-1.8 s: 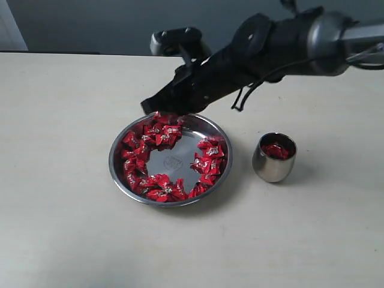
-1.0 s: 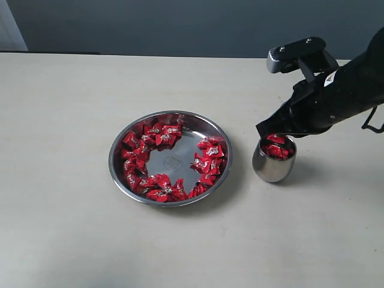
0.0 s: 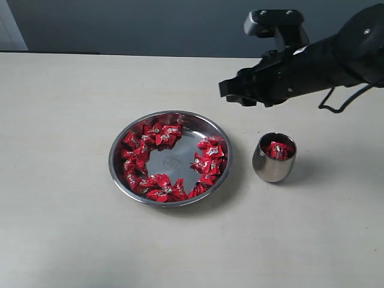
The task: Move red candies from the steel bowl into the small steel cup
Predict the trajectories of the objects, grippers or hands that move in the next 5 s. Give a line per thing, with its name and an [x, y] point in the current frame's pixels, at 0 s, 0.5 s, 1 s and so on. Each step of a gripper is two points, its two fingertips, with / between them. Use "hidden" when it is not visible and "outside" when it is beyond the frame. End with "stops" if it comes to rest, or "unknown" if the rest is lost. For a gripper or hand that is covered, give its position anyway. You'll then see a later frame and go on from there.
red wrapped candy: [166, 185] [166, 185] [166, 185] [166, 185] [166, 185] [166, 185] [166, 185] [167, 187] [178, 174] [249, 140] [278, 143]
robot's right gripper: [224, 96]/[243, 94] [164, 153]/[184, 145] [151, 175]/[174, 163] [152, 179]/[174, 168] [152, 175]/[174, 164] [152, 176]/[174, 164] [151, 181]/[172, 168] [151, 190]/[172, 177] [157, 153]/[157, 153] [265, 111]/[266, 111] [270, 135]/[271, 135]

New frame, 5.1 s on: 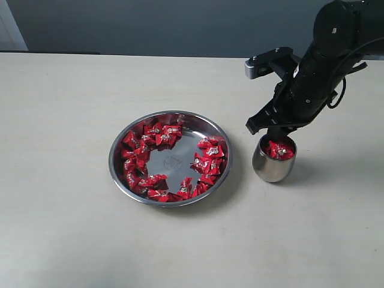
red wrapped candy: [152, 181] [152, 181] [152, 181] [152, 181] [152, 181] [152, 181] [152, 181] [152, 181] [152, 181] [151, 179] [173, 102]
robot's right gripper: [267, 138]/[273, 135] [261, 140]/[279, 132] [262, 111]/[281, 103] [190, 87]/[207, 87] [147, 137]/[164, 135] [140, 176]/[154, 163] [145, 175]/[158, 161] [145, 180]/[157, 166] [148, 186]/[160, 173] [153, 178]/[153, 178] [177, 103]/[178, 102]

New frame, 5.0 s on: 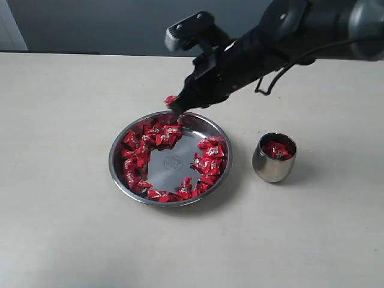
red wrapped candy: [173, 102] [262, 120] [269, 139] [272, 148] [273, 147] stops
red wrapped candy: [150, 140] [150, 140] [150, 140] [150, 140] [150, 140] [150, 140] [150, 140] [150, 140] hidden hidden [263, 103]
robot's right gripper: [177, 103]/[178, 102] [264, 119]/[264, 118] [274, 140]/[275, 140] [274, 149]/[275, 149] [266, 151]/[283, 142] [214, 99]/[231, 95] [138, 121]/[153, 114] [140, 140]/[154, 132] [139, 125]/[139, 125] [195, 80]/[196, 80] [278, 116]/[278, 116]

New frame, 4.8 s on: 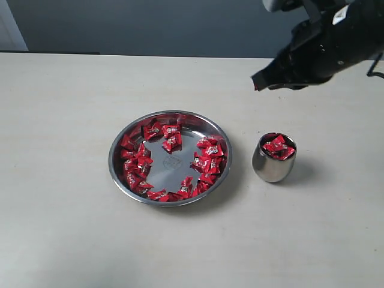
red wrapped candy: [260, 86] [267, 128] [271, 150] hidden [274, 144] stops
robot's right gripper: [265, 84]/[266, 84] [280, 140]/[281, 140] [275, 149]/[276, 149] [274, 151]/[285, 146] [270, 128]/[285, 121] [194, 109]/[210, 103] [152, 135]/[170, 125] [158, 150]/[170, 143] [157, 140]/[163, 136] [225, 103]/[233, 99] [276, 127]/[284, 125]

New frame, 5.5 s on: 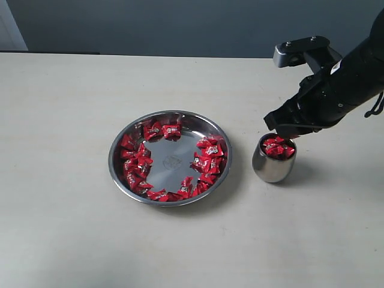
red wrapped candy: [289, 134] [291, 145] [292, 149] stops
red wrapped candy: [172, 131] [172, 131] [172, 131] [172, 131] [172, 131] [168, 131] [157, 126] [202, 111] [266, 123] [274, 136] [276, 137]
robot's right gripper: [275, 132]/[288, 129] [273, 129]/[288, 125] [236, 103]/[249, 101] [195, 113]/[207, 110] [160, 117]/[172, 110] [166, 134]/[177, 125] [165, 132]/[166, 132] [207, 106]/[207, 106] [278, 129]/[278, 129] [278, 144]/[278, 144] [285, 137]/[285, 137]

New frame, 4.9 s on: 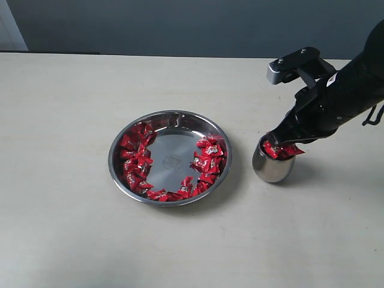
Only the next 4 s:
robot's right gripper: [281, 138]/[281, 138] [286, 137]/[288, 137] [277, 129]/[288, 124] [301, 42]/[302, 42] [316, 30]/[316, 30] outside outside stops

